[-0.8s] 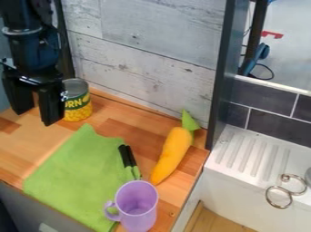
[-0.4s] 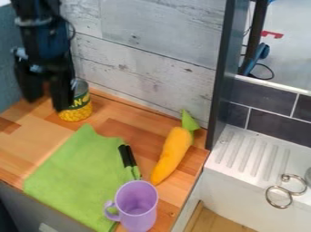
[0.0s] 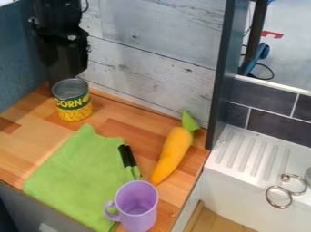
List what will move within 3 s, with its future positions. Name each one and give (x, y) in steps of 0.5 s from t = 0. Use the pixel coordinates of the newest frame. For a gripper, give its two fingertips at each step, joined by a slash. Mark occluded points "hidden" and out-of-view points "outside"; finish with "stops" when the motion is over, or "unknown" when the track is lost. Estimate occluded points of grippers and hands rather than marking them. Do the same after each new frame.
yellow and green corn can: (72, 100) (72, 100) (72, 100) (69, 102) (50, 115) (29, 130) (16, 141)
black robot gripper: (50, 66)/(78, 74) (59, 71)/(86, 78) (67, 75)/(94, 83) (66, 84)/(92, 91) (47, 96)/(73, 102) (28, 112)/(54, 118) (16, 120)/(43, 126)

